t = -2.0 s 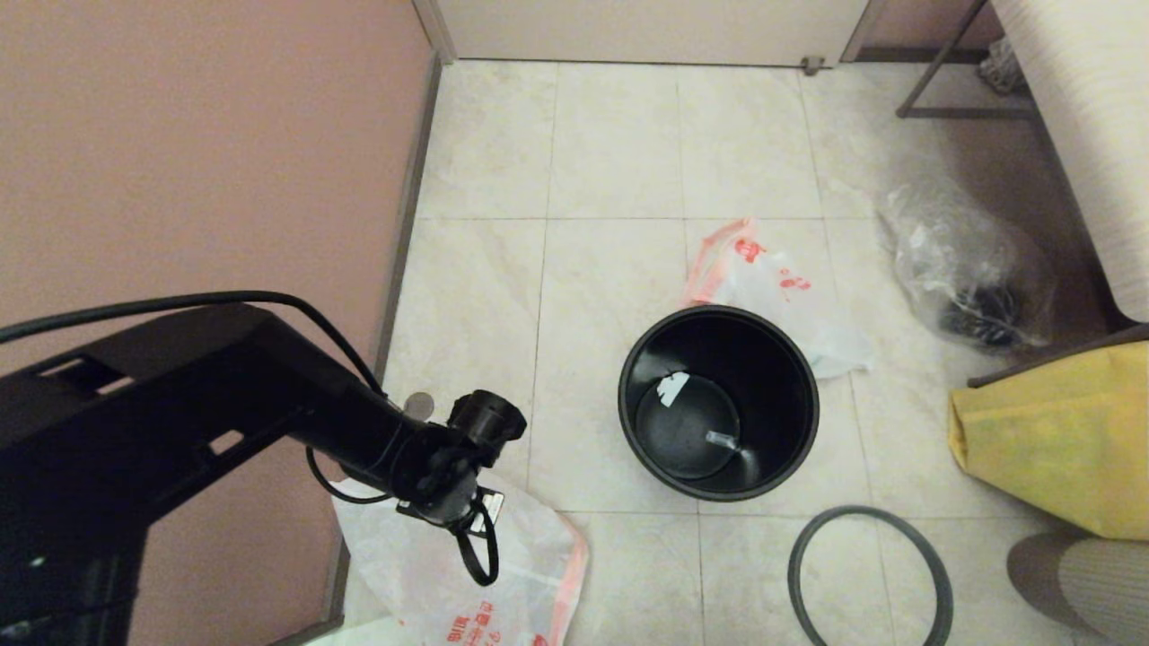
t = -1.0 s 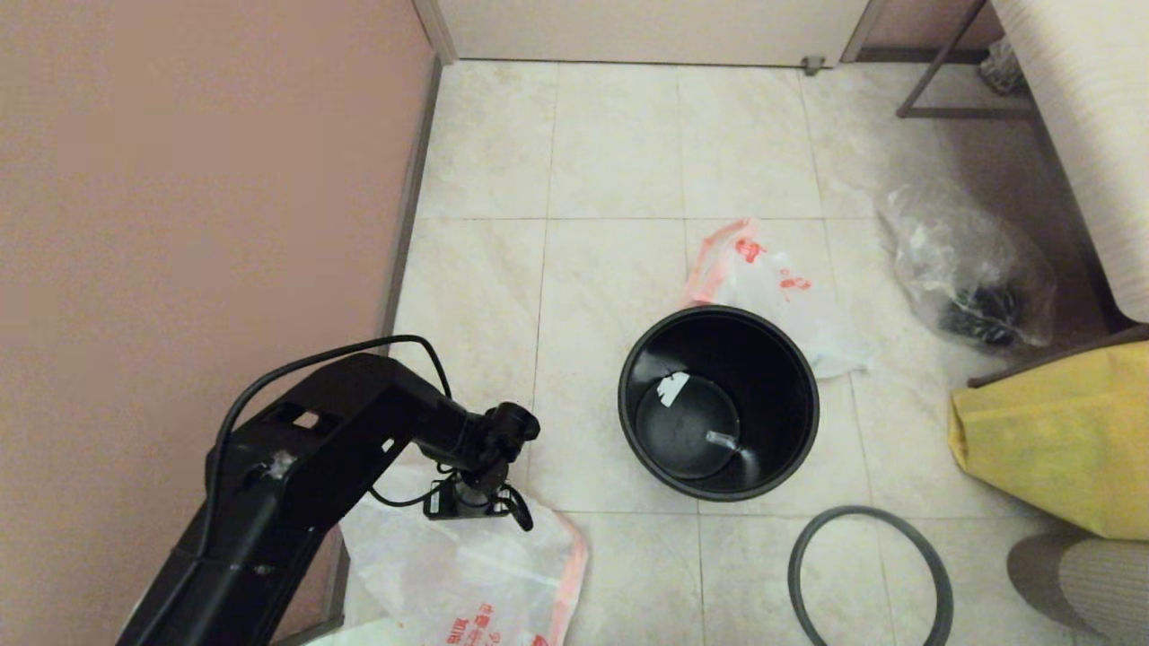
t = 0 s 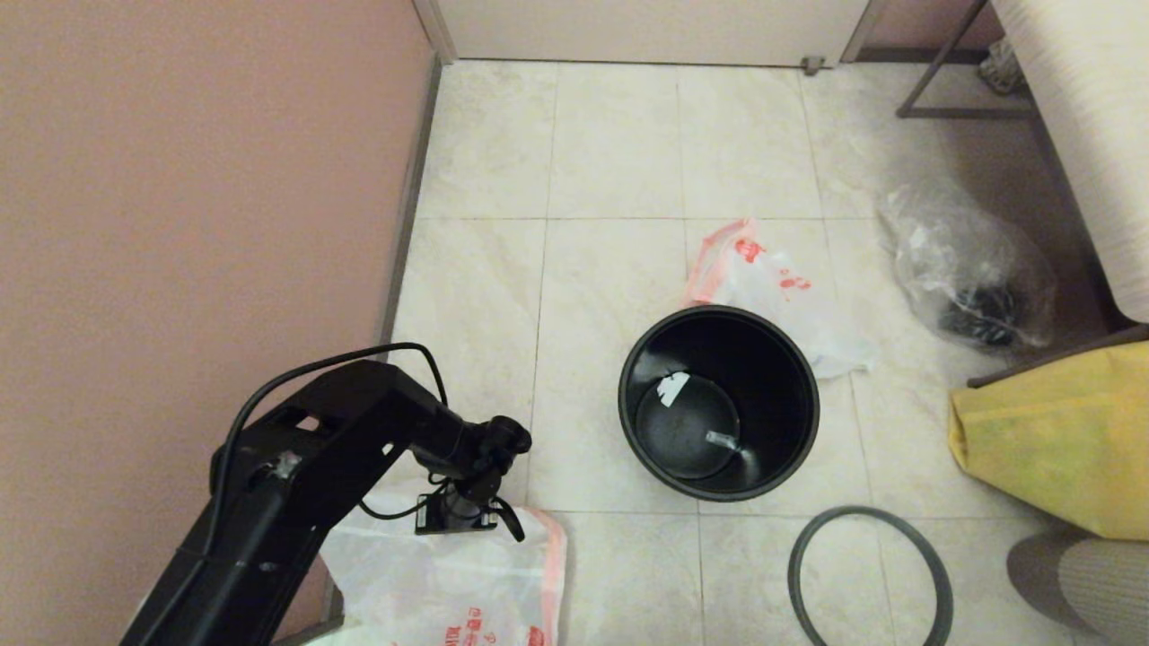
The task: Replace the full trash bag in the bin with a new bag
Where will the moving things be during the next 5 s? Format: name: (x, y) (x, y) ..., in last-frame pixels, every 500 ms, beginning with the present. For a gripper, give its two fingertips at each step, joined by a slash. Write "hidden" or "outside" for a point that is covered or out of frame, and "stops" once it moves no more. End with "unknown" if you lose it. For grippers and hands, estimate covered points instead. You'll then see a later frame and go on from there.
white plastic bag with red print: (447, 563) (444, 562) (439, 548) (492, 515) (570, 467) (649, 420) (647, 417) (644, 471) (657, 499) (644, 492) (642, 464)
robot's left gripper: (450, 528)/(451, 528) (443, 539)/(445, 539) (407, 552)/(408, 553) (424, 487)/(426, 488) (524, 301)/(527, 300) (699, 385)/(702, 386) (652, 403)/(655, 403) (656, 516)/(659, 518) (680, 517)/(683, 518) (700, 444)/(702, 445) (707, 363)/(708, 363)

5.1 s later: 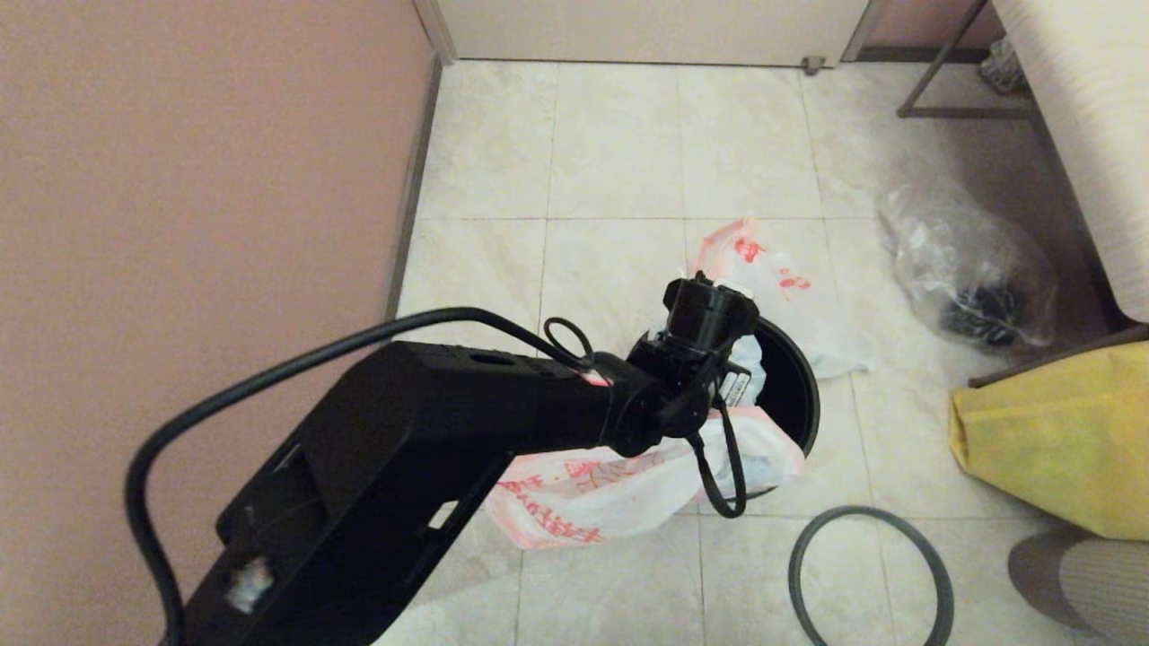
white plastic bag with red print: (643, 459) (661, 450) (661, 450) (660, 453) (659, 456) (659, 458) (660, 458) (662, 460) (669, 463) (678, 451) (671, 485)
robot's left gripper: (708, 357)/(710, 357) (703, 356)/(704, 357) (700, 352)/(712, 360) (698, 356)/(749, 381) (669, 304)/(738, 323) (663, 288)/(740, 303) (678, 291)/(754, 310) (702, 308)/(740, 323) (713, 309)/(714, 310) (690, 269)/(691, 269) (712, 377)/(714, 377)

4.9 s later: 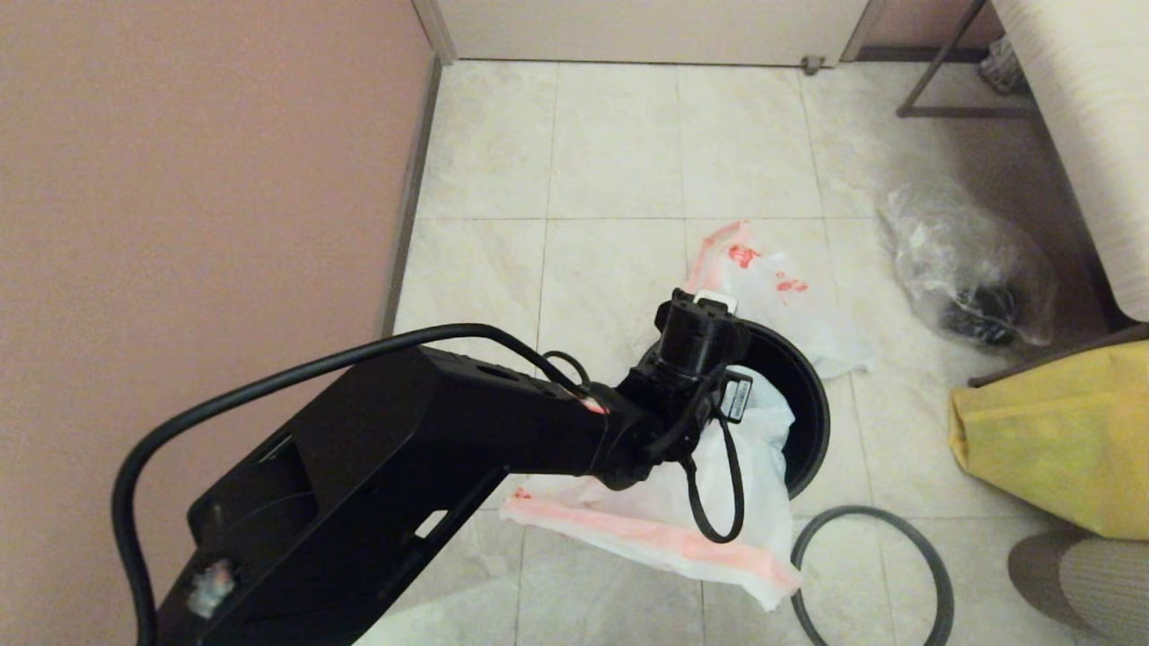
robot's left gripper: (712, 366)/(714, 366) (713, 395)/(714, 395) (699, 384)/(700, 384) (703, 339)/(736, 357) (676, 359)/(736, 386) (650, 402)/(654, 404) (579, 493)/(590, 500) (541, 500)/(590, 557) (524, 445)/(571, 523) (531, 447)/(581, 527) (547, 437)/(600, 512)

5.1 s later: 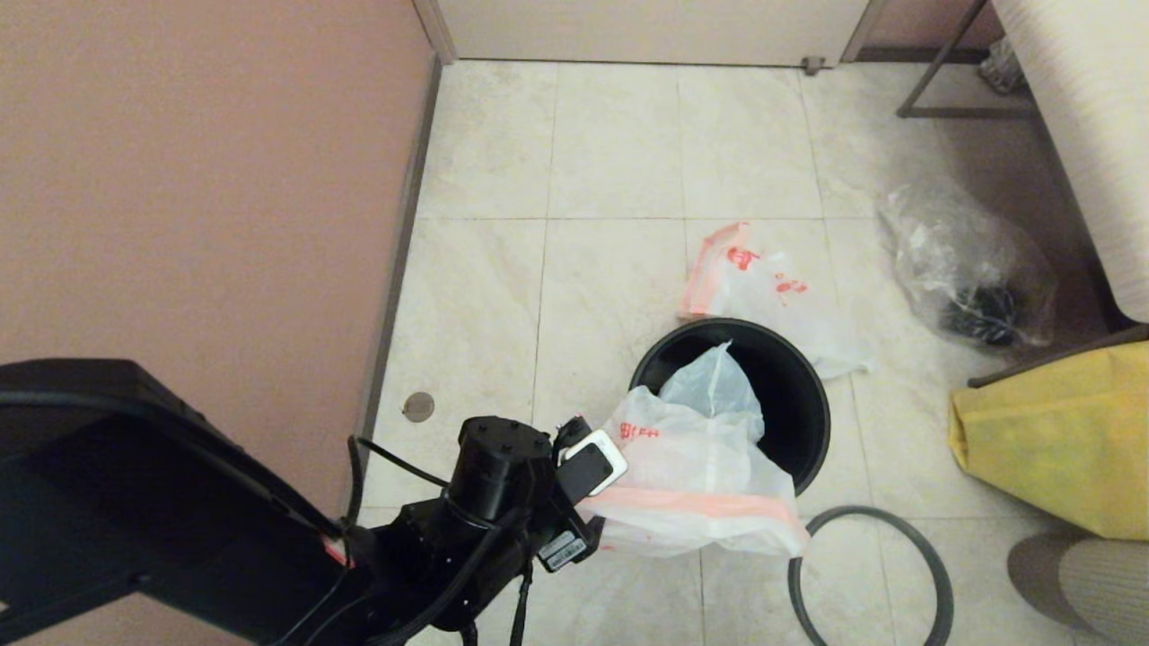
white plastic bag with red print: (684, 467) (692, 467) (703, 466) (713, 458) (736, 452) (745, 449) (729, 446) (729, 437) (728, 433) (726, 426) (722, 413)
robot's left gripper: (549, 438)/(601, 513) (577, 434)/(625, 503) (620, 450)/(628, 461) (669, 389)/(671, 390) (704, 340)/(705, 340) (732, 367)/(734, 367) (699, 346)/(700, 347) (686, 333)/(688, 333) (684, 336)/(686, 336) (676, 334)/(677, 335) (669, 335)/(670, 336)
robot's right gripper: outside outside outside outside outside outside outside (984, 535)/(986, 535) (879, 498)/(919, 502) (821, 454)/(878, 458) (799, 415)/(851, 423)

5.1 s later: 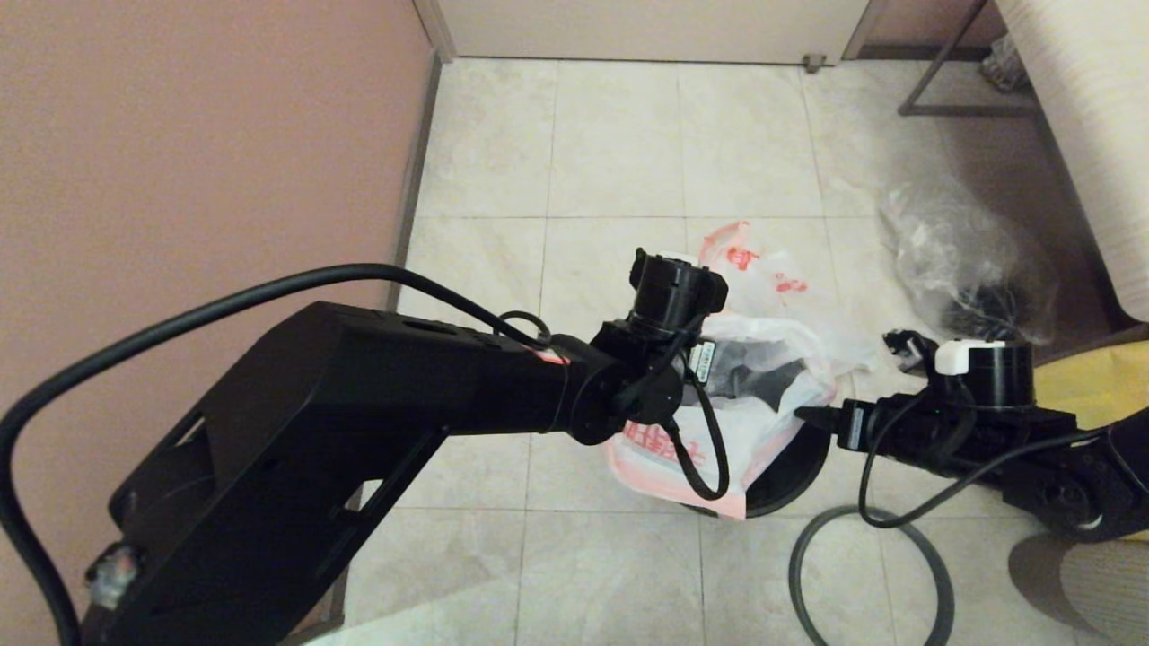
white plastic bag with red print: (722, 411) (720, 408) (718, 406) (718, 406) (721, 406) (722, 429) (718, 438) stops
robot's left gripper: (668, 336)/(669, 336) (658, 339)/(659, 339) (659, 343)/(660, 343) (663, 347)/(665, 347) (659, 339)/(660, 339) (642, 358)/(643, 358) (622, 380)/(623, 380) (625, 393)/(626, 393) stops
robot's right gripper: (800, 409)/(846, 417) (823, 382)/(824, 382) (838, 377)/(843, 378) (812, 365)/(849, 370) (815, 358)/(835, 359) (859, 394)/(860, 394) (885, 427)/(886, 427) (867, 406)/(880, 408) (813, 387)/(854, 386) (803, 370)/(827, 369) (828, 362)/(829, 362)

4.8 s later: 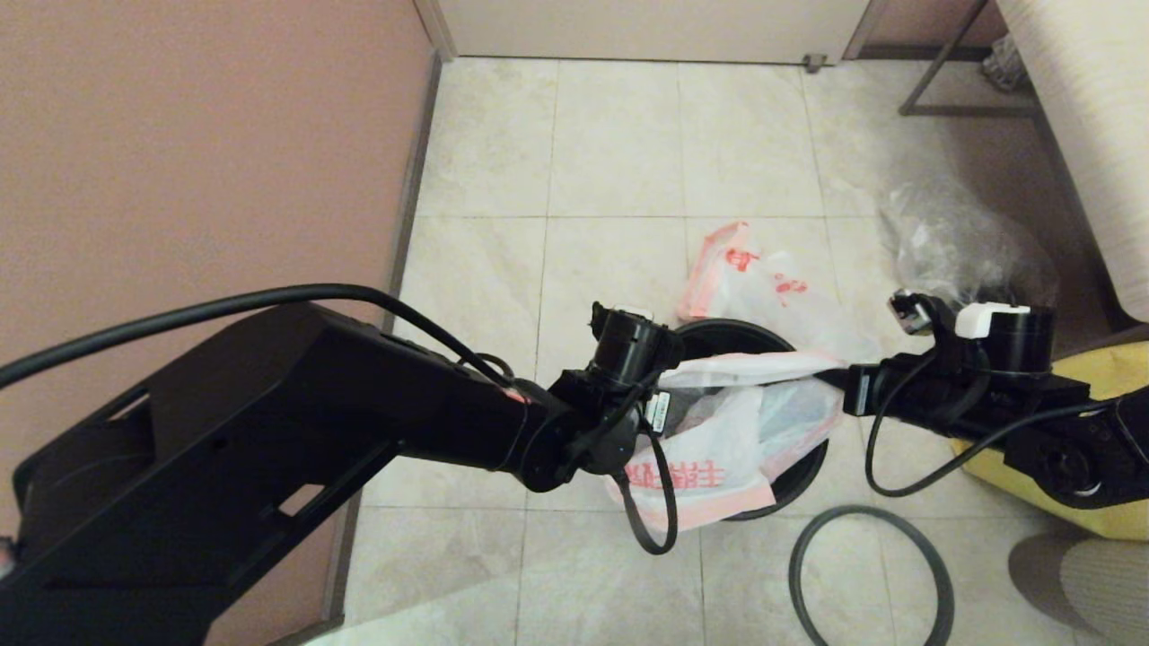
white plastic bag with red print: (724, 432) (727, 453) (727, 464) (728, 471) (730, 479) (726, 503) (714, 481) (736, 467) (741, 433) (733, 396) (736, 385)
robot's left gripper: (627, 387)/(628, 387) (623, 400)/(624, 400) (611, 407)/(613, 408) (599, 412)/(601, 413) (593, 426)/(594, 426) (583, 447)/(584, 448) (608, 403)/(609, 403) (623, 378)/(624, 378) (619, 369)/(621, 370) (619, 312)/(620, 313) (631, 305)/(632, 305)
robot's right gripper: (820, 370)/(821, 370) (843, 402)/(844, 402) (856, 464)/(857, 464) (856, 465)/(857, 465) (878, 473)/(879, 474) (877, 491)/(878, 491) (828, 452)/(829, 452) (863, 426)/(864, 426) (880, 404)/(881, 405) (861, 357)/(862, 357) (854, 345)/(856, 345)

